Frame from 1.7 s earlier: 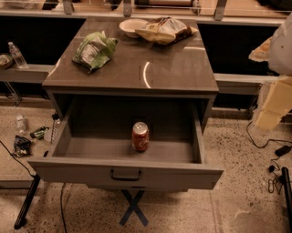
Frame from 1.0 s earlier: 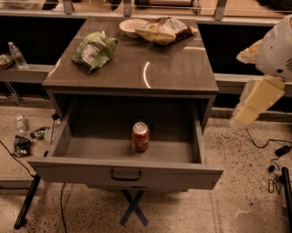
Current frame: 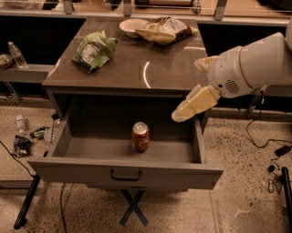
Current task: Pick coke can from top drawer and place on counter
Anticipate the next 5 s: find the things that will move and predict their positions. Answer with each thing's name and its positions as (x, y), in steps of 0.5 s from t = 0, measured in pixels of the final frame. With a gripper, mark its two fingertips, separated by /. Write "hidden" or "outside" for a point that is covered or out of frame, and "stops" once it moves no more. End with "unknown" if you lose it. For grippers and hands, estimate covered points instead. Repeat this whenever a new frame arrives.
robot gripper with yellow fingers: (174, 118)/(195, 63) (167, 124)/(190, 75) (160, 131)/(185, 87) (154, 135)/(181, 95) (150, 138)/(175, 99) (145, 141)/(169, 104) (139, 144)/(163, 107) (134, 147)/(156, 112) (130, 151)/(150, 121) (131, 146)/(143, 129) (134, 143)/(146, 127)

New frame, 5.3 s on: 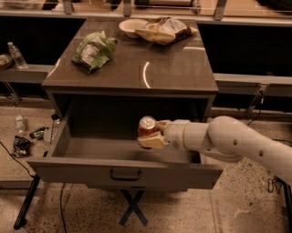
red coke can: (147, 132) (160, 111) (164, 106) (165, 96) (167, 77) (162, 64) (155, 55) (151, 55) stops
robot gripper with yellow fingers: (139, 140)/(151, 124) (149, 120)/(165, 102) (153, 114)/(170, 95) (154, 105)/(171, 86) (157, 87)/(174, 67) (153, 72)/(168, 54) (146, 62)/(161, 46) (143, 61)/(156, 46) (141, 63)/(156, 44) (145, 67)/(164, 42) (154, 72)/(181, 39)

